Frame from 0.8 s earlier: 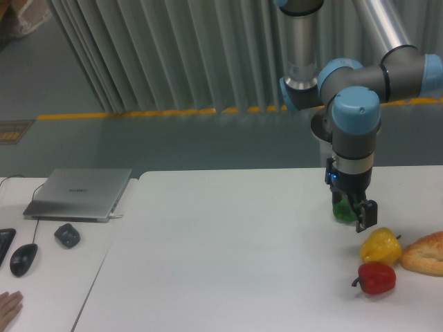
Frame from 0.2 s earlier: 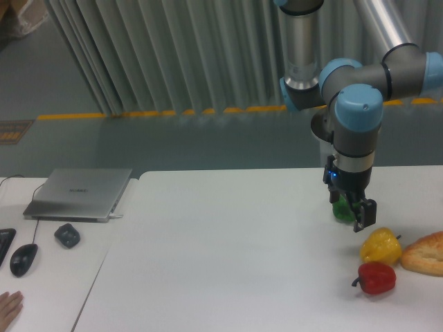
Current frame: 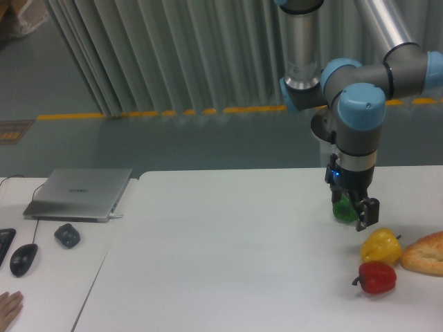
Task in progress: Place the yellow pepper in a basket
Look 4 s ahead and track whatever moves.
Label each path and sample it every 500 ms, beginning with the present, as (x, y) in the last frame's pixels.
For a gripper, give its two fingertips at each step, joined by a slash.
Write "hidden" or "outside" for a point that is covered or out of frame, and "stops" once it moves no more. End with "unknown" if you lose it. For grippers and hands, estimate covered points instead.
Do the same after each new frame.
gripper: (354, 232)/(331, 207) (357, 233)/(333, 208) (371, 234)/(344, 210) (392, 249)/(365, 225) (395, 260)/(368, 234) (396, 262)/(370, 236) (396, 261)/(369, 235) (358, 242)/(335, 217) (339, 231)/(318, 207)

